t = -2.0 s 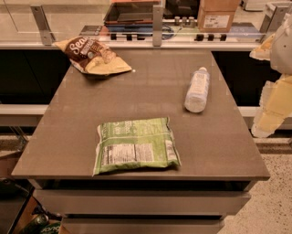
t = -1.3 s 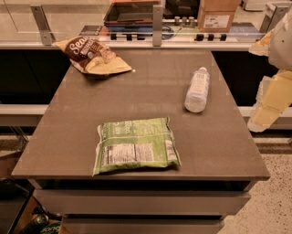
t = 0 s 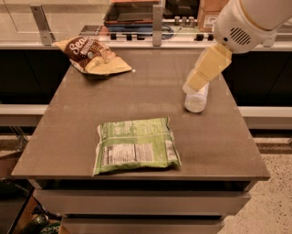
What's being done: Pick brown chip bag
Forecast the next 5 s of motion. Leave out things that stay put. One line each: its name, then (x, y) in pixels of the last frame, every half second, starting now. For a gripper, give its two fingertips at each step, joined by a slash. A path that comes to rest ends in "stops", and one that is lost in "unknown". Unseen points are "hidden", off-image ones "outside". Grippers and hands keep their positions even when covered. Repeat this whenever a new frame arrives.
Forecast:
robot gripper with yellow fingers: (188, 90)/(213, 30) (165, 77)/(194, 23) (143, 66)/(173, 17) (136, 67)/(166, 19) (117, 69)/(147, 25) (101, 75)/(131, 32) (88, 75)/(116, 36) (80, 73)/(108, 37) (76, 75)/(104, 41) (76, 77)/(102, 44) (77, 78)/(102, 46)

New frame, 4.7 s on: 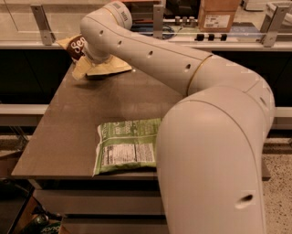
brown chip bag: (94, 56) (94, 55) (93, 54) (91, 53) (88, 51) (88, 51) (88, 51) (88, 51) (88, 51) (86, 50) (81, 49)
robot gripper with yellow fingers: (76, 77)/(102, 45) (77, 79)/(101, 47) (79, 78)/(100, 48) (84, 74)/(98, 52) (90, 68)/(95, 57) (91, 65)/(94, 59) (91, 65)/(94, 59) (91, 65)/(94, 59) (91, 65)/(94, 59) (91, 62)/(94, 57) (89, 53)/(93, 48)

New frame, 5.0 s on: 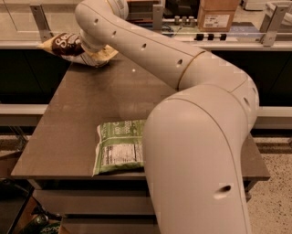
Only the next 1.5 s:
brown chip bag: (81, 49) (74, 34) (73, 20) (74, 11)
robot gripper with yellow fingers: (89, 53)/(93, 48) (85, 38)/(89, 33) (86, 25)/(90, 20) (89, 17)/(92, 11)

